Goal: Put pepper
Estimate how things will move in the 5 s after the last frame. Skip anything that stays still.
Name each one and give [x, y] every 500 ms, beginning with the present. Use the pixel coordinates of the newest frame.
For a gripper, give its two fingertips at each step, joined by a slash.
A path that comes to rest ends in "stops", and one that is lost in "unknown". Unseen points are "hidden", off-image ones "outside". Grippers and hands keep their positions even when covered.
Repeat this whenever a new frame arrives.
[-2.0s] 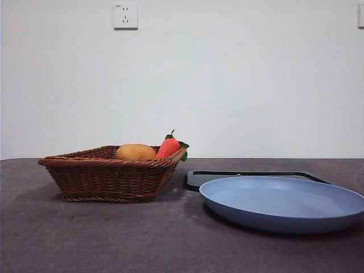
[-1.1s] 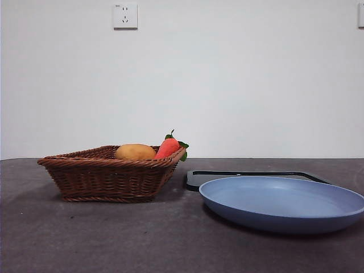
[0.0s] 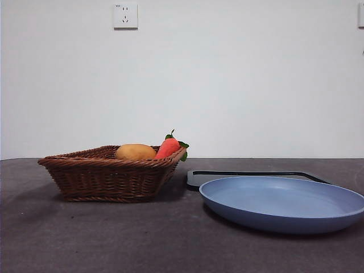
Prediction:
blue plate: [283, 204] [283, 204] [283, 204] [280, 204] [283, 142] [291, 92] [295, 65] [296, 68] [273, 104] [245, 132] [239, 133]
green pepper: hidden hidden hidden hidden hidden hidden hidden hidden [157, 79] [206, 101] [217, 123]
left gripper: outside outside outside outside [23, 84]/[54, 63] [69, 143]/[100, 134] [99, 176]/[123, 175] [104, 146]/[122, 149] [139, 81]/[162, 84] [185, 105]/[209, 111] [195, 125]/[220, 132]
right gripper: outside [330, 162]/[362, 171] [333, 198]/[353, 194] [334, 198]/[342, 197] [339, 132]/[344, 133] [351, 83]/[356, 86] [358, 57]/[363, 59] [358, 60]/[362, 62] [332, 98]/[337, 101] [305, 125]/[310, 128] [300, 126]/[306, 129]

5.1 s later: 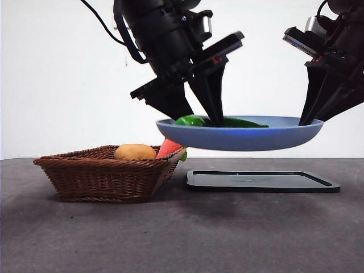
blue plate: [239, 133] [268, 152] [260, 166] [260, 172] stops
green pepper: [217, 123] [251, 144] [249, 161] [251, 168] stops
left gripper: [195, 125]/[221, 131] [159, 0]/[180, 3] outside outside outside outside outside outside outside outside outside
right gripper: [300, 126]/[306, 129] [325, 145]/[330, 149] [307, 164]/[312, 166] [306, 161]/[313, 164] [306, 104]/[327, 111] outside outside outside outside outside outside

